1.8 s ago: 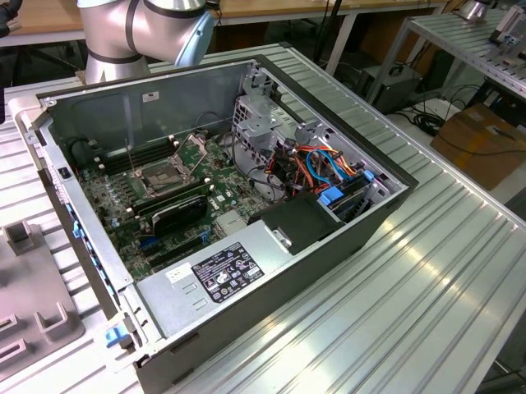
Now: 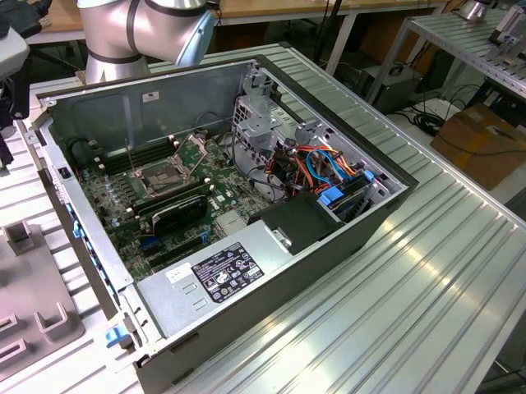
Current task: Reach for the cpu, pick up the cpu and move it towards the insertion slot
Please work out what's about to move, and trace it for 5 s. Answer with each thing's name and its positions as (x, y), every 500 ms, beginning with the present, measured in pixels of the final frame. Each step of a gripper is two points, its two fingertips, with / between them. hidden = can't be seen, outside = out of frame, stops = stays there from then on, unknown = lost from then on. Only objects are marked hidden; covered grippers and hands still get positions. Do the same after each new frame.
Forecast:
square silver CPU: (0, 163) (4, 159) (8, 155) (12, 154) (19, 153) (29, 151) (37, 149) (45, 147) (52, 145) (62, 142) (68, 141)
black two-finger gripper: (0, 179)/(8, 163) (0, 175)/(23, 159) (0, 172)/(38, 156) (0, 170)/(42, 154) (0, 168)/(49, 152) (0, 165)/(59, 149) (8, 163)/(67, 147) (15, 162)/(75, 145) (23, 160)/(81, 143) (35, 157)/(91, 141) (41, 155)/(96, 139)

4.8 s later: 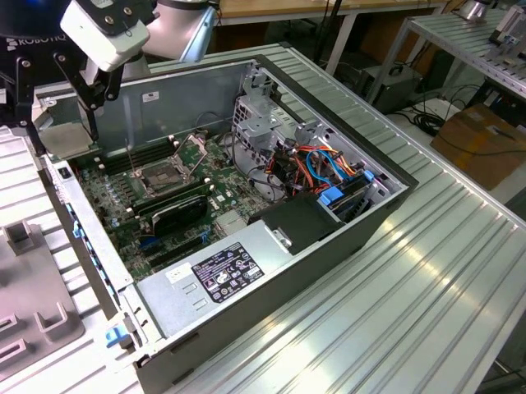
square silver CPU: (67, 141) (69, 140) (74, 139) (82, 137) (92, 135) (103, 133) (112, 130) (121, 128) (129, 126) (139, 121) (146, 116)
black two-finger gripper: (40, 155)/(95, 140) (43, 154)/(97, 139) (48, 153)/(101, 137) (57, 150)/(108, 135) (68, 147)/(118, 133) (79, 144)/(128, 130) (89, 141)/(137, 128) (98, 139)/(145, 126) (107, 137)/(152, 124) (118, 132)/(161, 119) (126, 127)/(167, 114)

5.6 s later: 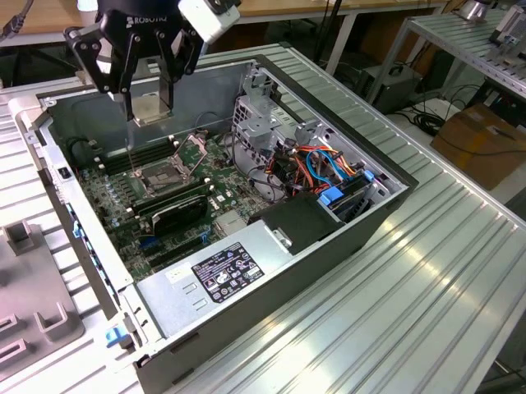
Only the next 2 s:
square silver CPU: (150, 110) (149, 103) (148, 97) (147, 90) (146, 83)
black two-finger gripper: (130, 120)/(170, 108) (129, 113)/(169, 102) (129, 105)/(168, 95) (128, 98)/(166, 89) (128, 91)/(165, 82)

